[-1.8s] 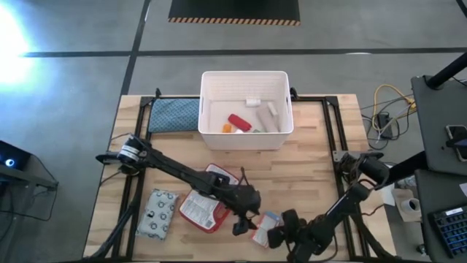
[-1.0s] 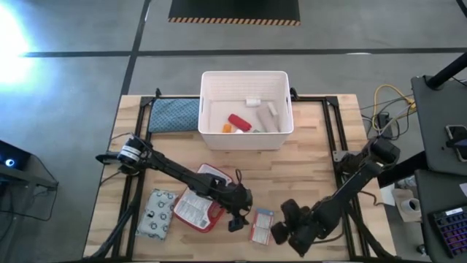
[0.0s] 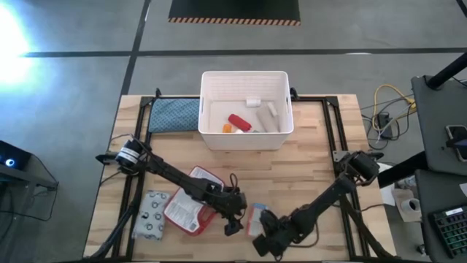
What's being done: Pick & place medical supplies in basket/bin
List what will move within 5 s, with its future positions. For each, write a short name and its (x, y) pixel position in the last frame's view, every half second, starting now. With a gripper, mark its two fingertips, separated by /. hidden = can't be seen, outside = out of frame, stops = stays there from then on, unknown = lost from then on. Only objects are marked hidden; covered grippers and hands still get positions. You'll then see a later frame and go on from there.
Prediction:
small bandage box: (256, 221) (255, 219) (254, 217) (254, 216) (253, 215) (247, 217) (241, 222) (238, 222) (238, 223) (244, 226) (249, 228)
robot's right gripper: (257, 242)/(265, 236) (260, 244)/(267, 237) (264, 227)/(274, 222) (258, 219)/(267, 217) (250, 210)/(259, 208) (241, 219)/(248, 213) (237, 223)/(242, 216) (242, 227)/(248, 220) (244, 226)/(251, 218) (239, 231)/(245, 225) (261, 236)/(269, 230)

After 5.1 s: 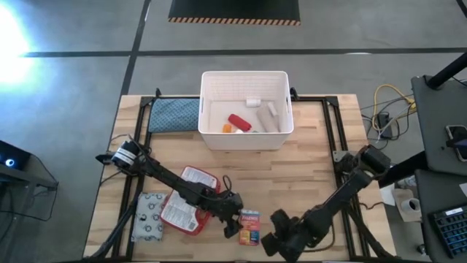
small bandage box: (250, 228) (249, 228) (246, 230) (239, 231) (237, 227) (241, 224) (242, 224) (241, 225) (237, 227) stops
robot's left gripper: (241, 215)/(244, 226) (239, 219)/(243, 230) (238, 221)/(242, 232) (236, 222)/(239, 233) (228, 219)/(231, 231) (226, 216)/(230, 228) (229, 222)/(234, 231) (227, 223)/(232, 233) stops
robot's right gripper: (264, 240)/(272, 234) (256, 229)/(264, 225) (251, 232)/(258, 228) (237, 234)/(242, 227) (228, 226)/(233, 218) (241, 221)/(248, 216) (247, 227)/(254, 223) (249, 225)/(256, 221) (239, 233)/(245, 228) (230, 234)/(235, 227) (227, 230)/(232, 222)

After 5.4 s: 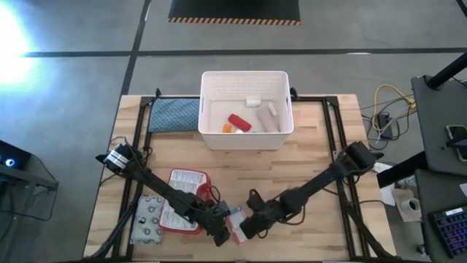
small bandage box: (239, 226) (240, 226) (237, 228) (236, 230) (236, 230) (237, 230) (239, 230) (243, 228) (255, 205) (267, 138) (263, 126)
robot's left gripper: (225, 224)/(230, 235) (227, 226)/(231, 237) (225, 225)/(230, 236) (226, 224)/(231, 235) (228, 224)/(232, 235) (230, 222)/(235, 232) (229, 223)/(233, 234) (230, 215)/(235, 226) (235, 194)/(241, 207) (224, 170)/(231, 183) (214, 165)/(221, 178)
robot's right gripper: (243, 226)/(250, 221) (244, 224)/(251, 220) (238, 230)/(243, 225) (230, 227)/(236, 221) (233, 229)/(239, 223) (235, 227)/(242, 221) (232, 235)/(238, 229) (242, 232)/(242, 231) (256, 212)/(257, 211) (267, 147)/(267, 146) (270, 102)/(275, 102)

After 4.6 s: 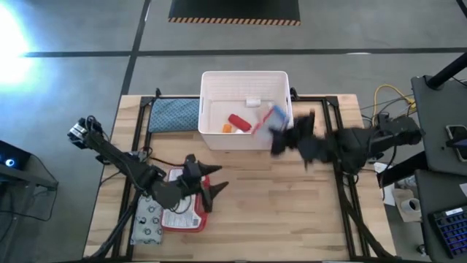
small bandage box: (270, 123) (261, 127) (252, 131) (252, 131) (252, 131) (252, 131) (252, 131) (252, 131) hidden hidden hidden
red first aid case: (185, 200) (185, 200) (185, 200) (189, 201) (203, 203) (208, 201) (214, 197) (225, 177) (254, 103) (250, 103) (243, 113)
robot's left gripper: (222, 166)/(228, 180) (211, 166)/(219, 178) (187, 170)/(196, 180) (156, 187)/(166, 196) (170, 203)/(179, 210) (179, 198)/(187, 204) (182, 196)/(191, 203) (183, 177)/(192, 186) (177, 152)/(185, 165) (181, 170)/(188, 179) (174, 170)/(182, 178)
robot's right gripper: (270, 128)/(271, 128) (266, 105)/(273, 104) (248, 143)/(256, 139) (232, 195)/(240, 191) (220, 205)/(227, 203) (220, 197)/(227, 195) (228, 196)/(229, 195) (235, 175)/(237, 174) (276, 93)/(278, 93) (267, 105)/(273, 105) (254, 102)/(265, 99)

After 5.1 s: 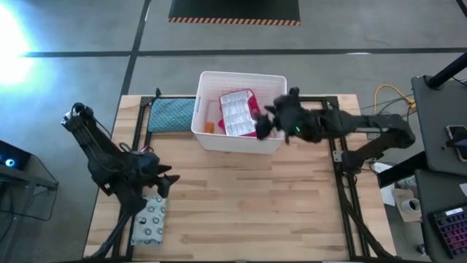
grey patterned pouch: (149, 220) (149, 220) (149, 220) (149, 220) (160, 218) (179, 213) (188, 215) (196, 217) (203, 216) (207, 219) (207, 218)
robot's left gripper: (172, 168)/(180, 176) (162, 181)/(170, 189) (145, 205)/(153, 216) (145, 210)/(153, 221) (153, 213)/(160, 225) (183, 202)/(189, 213) (164, 208)/(173, 216) (181, 217)/(189, 222) (191, 212)/(198, 215) (197, 220)/(205, 225) (204, 219)/(211, 225)
robot's right gripper: (255, 110)/(265, 104) (247, 176)/(253, 167) (243, 209)/(248, 201) (239, 212)/(243, 204) (238, 212)/(243, 204) (238, 213)/(243, 206) (234, 218)/(240, 212) (238, 221)/(245, 217) (219, 224)/(226, 223) (217, 218)/(224, 216) (212, 219)/(219, 215)

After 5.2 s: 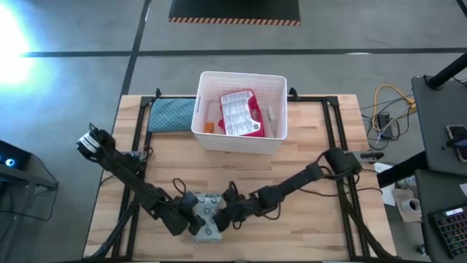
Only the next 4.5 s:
grey patterned pouch: (207, 218) (208, 200) (225, 147) (267, 104) (270, 112) stops
robot's left gripper: (200, 214)/(208, 221) (199, 210)/(206, 217) (193, 174)/(197, 184) (193, 164)/(197, 178) (194, 166)/(199, 178) (195, 170)/(199, 184) (213, 197)/(214, 213) (216, 156)/(214, 170) (183, 146)/(180, 157) (184, 146)/(183, 155)
robot's right gripper: (212, 217)/(218, 213) (213, 207)/(213, 207) (236, 151)/(236, 151) (270, 104)/(273, 104) (253, 111)/(263, 105) (263, 173)/(267, 158) (274, 227)/(269, 210) (275, 191)/(268, 178) (300, 167)/(294, 156) (313, 160)/(308, 147)

